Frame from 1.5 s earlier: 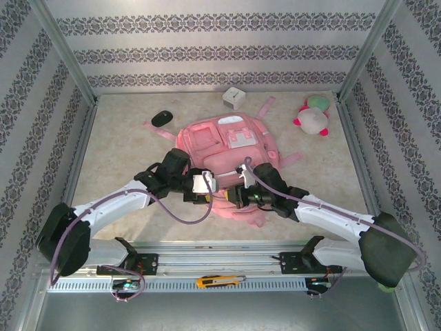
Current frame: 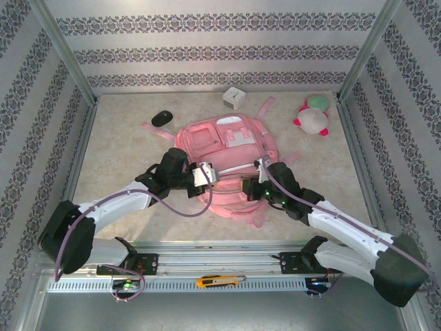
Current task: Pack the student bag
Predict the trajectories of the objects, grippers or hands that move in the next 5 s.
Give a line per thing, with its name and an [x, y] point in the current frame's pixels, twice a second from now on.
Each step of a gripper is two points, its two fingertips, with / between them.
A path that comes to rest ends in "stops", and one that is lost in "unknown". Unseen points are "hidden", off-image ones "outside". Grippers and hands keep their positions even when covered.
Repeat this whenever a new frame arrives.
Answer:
pink backpack: [227, 166] [225, 167] [222, 168] [218, 170] [217, 171] [217, 171] [216, 171] [216, 170] [215, 169] [215, 166] [226, 164]
robot's left gripper: [216, 180]/[216, 180] [206, 175]/[209, 188] [232, 172]/[234, 184] [221, 178]/[221, 178] [215, 176]/[216, 190] [231, 178]/[231, 185] [229, 182]/[229, 182] [224, 176]/[225, 189] [169, 154]/[187, 159] [178, 185]/[187, 185] [190, 179]/[199, 180]
robot's right gripper: [243, 183]/[243, 183] [242, 188]/[242, 188] [242, 189]/[242, 189] [250, 184]/[250, 184] [245, 187]/[245, 187] [245, 187]/[245, 187] [250, 176]/[250, 176] [248, 169]/[251, 170] [245, 155]/[258, 155] [239, 181]/[247, 181] [249, 179]/[257, 180]

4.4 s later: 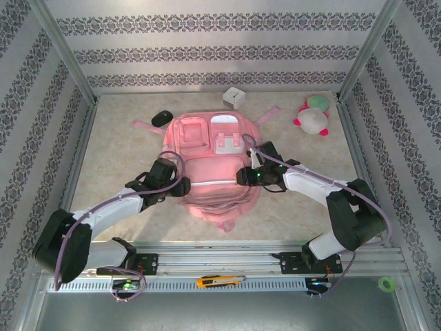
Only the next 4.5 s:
pink backpack: [213, 166] [224, 164] [231, 163] stops
robot's left gripper: [174, 183]/[187, 184] [186, 181]/[195, 181] [192, 177]/[204, 178] [150, 142]/[175, 143] [124, 160]/[152, 161] [132, 162]/[157, 164] [128, 153]/[152, 152] stops
robot's right gripper: [240, 179]/[248, 179] [244, 179]/[252, 180] [255, 178]/[264, 180] [284, 148]/[300, 151] [297, 158]/[323, 160] [289, 163]/[313, 162] [285, 152]/[309, 149] [282, 158]/[306, 154] [279, 155]/[302, 151] [282, 154]/[304, 153]

